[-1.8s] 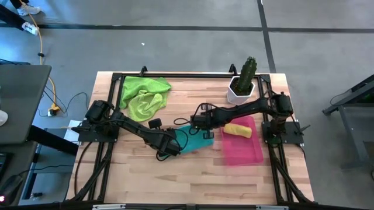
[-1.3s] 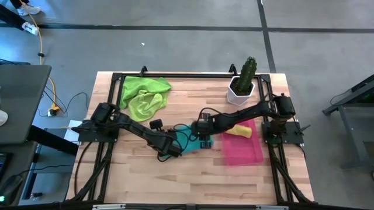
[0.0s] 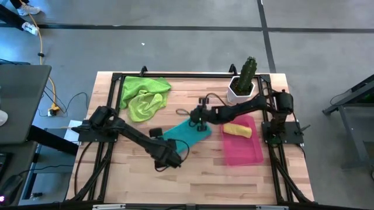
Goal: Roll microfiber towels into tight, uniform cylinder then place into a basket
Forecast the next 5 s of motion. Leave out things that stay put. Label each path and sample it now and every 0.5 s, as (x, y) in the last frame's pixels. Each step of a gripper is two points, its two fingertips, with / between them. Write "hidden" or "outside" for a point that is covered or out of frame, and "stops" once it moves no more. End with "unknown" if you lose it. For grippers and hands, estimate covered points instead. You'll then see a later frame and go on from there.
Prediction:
robot's left gripper: (159, 143)/(160, 147) (170, 144)/(169, 147) (170, 150)/(170, 153) (189, 161)/(189, 165) (174, 157)/(173, 161) (162, 150)/(161, 154) (164, 139)/(164, 143) (172, 153)/(171, 156) (177, 162)/(176, 166) (179, 163)/(178, 167) (180, 164)/(179, 167)
robot's right gripper: (195, 115)/(195, 110) (200, 134)/(201, 129) (200, 130)/(202, 126) (192, 116)/(194, 111) (200, 144)/(199, 139) (208, 157)/(207, 152) (211, 143)/(211, 138) (204, 157)/(202, 152) (204, 165)/(202, 160) (205, 168)/(203, 163) (204, 171)/(202, 166)

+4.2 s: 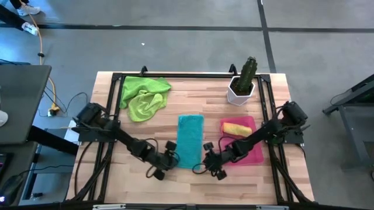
teal microfiber towel: (189, 142) (189, 142) (189, 142) (189, 142) (189, 143) (189, 144) (189, 144) (189, 145) (189, 145) (188, 146) (183, 147)
robot's left gripper: (178, 162)/(177, 166) (180, 164)/(179, 167) (178, 164)/(178, 167) (179, 165)/(178, 168) (180, 164)/(180, 168) (181, 166)/(181, 169) (182, 167)/(182, 170) (182, 173)/(180, 178) (181, 168)/(177, 173) (182, 165)/(180, 170) (179, 174)/(179, 174)

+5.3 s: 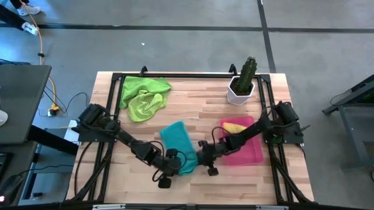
teal microfiber towel: (179, 148) (175, 146) (174, 145) (174, 145) (174, 145) (174, 145) (174, 145) (173, 144) (172, 143) (173, 142) (174, 141)
robot's left gripper: (179, 175)/(178, 175) (174, 167)/(174, 168) (171, 164)/(171, 164) (170, 161)/(170, 162) (169, 161)/(169, 161) (169, 161)/(170, 162) (167, 161)/(168, 164) (171, 166)/(170, 172) (173, 166)/(172, 173) (173, 165)/(172, 171) (175, 160)/(175, 166)
robot's right gripper: (197, 164)/(197, 164) (194, 164)/(194, 164) (190, 150)/(190, 150) (191, 157)/(190, 153) (191, 161)/(189, 155) (191, 162)/(188, 155) (190, 160)/(187, 153) (189, 159)/(188, 152) (188, 154)/(188, 154) (190, 154)/(190, 154) (191, 151)/(191, 151)

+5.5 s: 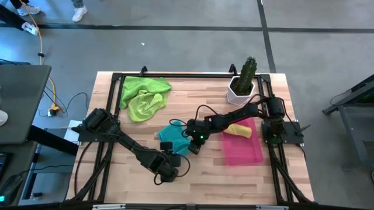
teal microfiber towel: (175, 139) (176, 140) (174, 143) (173, 145) (173, 148) (173, 151) (174, 154) stops
robot's left gripper: (174, 158)/(174, 163) (173, 156)/(173, 157) (173, 164)/(173, 164) (171, 164)/(171, 164) (175, 167)/(175, 167) (175, 170)/(175, 170) (175, 170)/(175, 170) (177, 178)/(177, 178) (172, 175)/(172, 175) stops
robot's right gripper: (191, 149)/(191, 149) (191, 149)/(191, 149) (193, 147)/(193, 144) (194, 153)/(192, 150) (192, 154)/(190, 151) (190, 158)/(186, 152) (191, 159)/(189, 156) (192, 159)/(192, 159) (189, 158)/(189, 158) (192, 159)/(189, 154) (189, 168)/(185, 163)

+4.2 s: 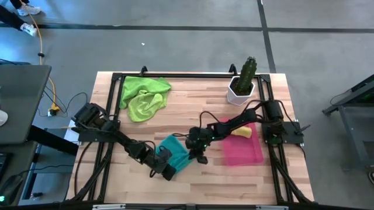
teal microfiber towel: (175, 155) (174, 155) (173, 155) (173, 155) (172, 155) (173, 155) (174, 155) (176, 151) (178, 149) stops
robot's left gripper: (170, 175)/(170, 175) (169, 174)/(170, 175) (170, 175)/(170, 175) (170, 175)/(170, 175) (170, 174)/(171, 175) (172, 174)/(173, 174) (172, 175)/(171, 180) (173, 159)/(172, 166) (173, 159)/(172, 166) (175, 163)/(173, 170) (171, 159)/(170, 166)

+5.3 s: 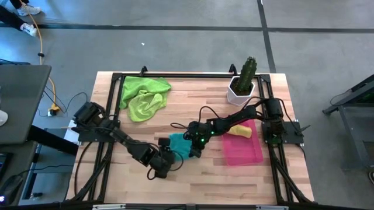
teal microfiber towel: (181, 148) (182, 148) (180, 159) (182, 158) (182, 158) (181, 157) (181, 157) (181, 155) (181, 152) (182, 152) (185, 153)
robot's left gripper: (173, 154)/(172, 161) (172, 157)/(172, 162) (172, 173)/(172, 173) (173, 170)/(173, 170) (173, 169)/(173, 170) (173, 170)/(173, 170) (173, 170)/(174, 171) (175, 169)/(175, 172) (167, 149)/(168, 152) (171, 157)/(170, 162) (177, 156)/(176, 163)
robot's right gripper: (191, 157)/(191, 157) (191, 158)/(191, 157) (195, 156)/(194, 153) (195, 169)/(193, 165) (193, 173)/(190, 169) (191, 168)/(188, 161) (192, 165)/(190, 160) (192, 163)/(192, 162) (193, 162)/(193, 161) (195, 162)/(195, 162) (196, 164)/(196, 164)

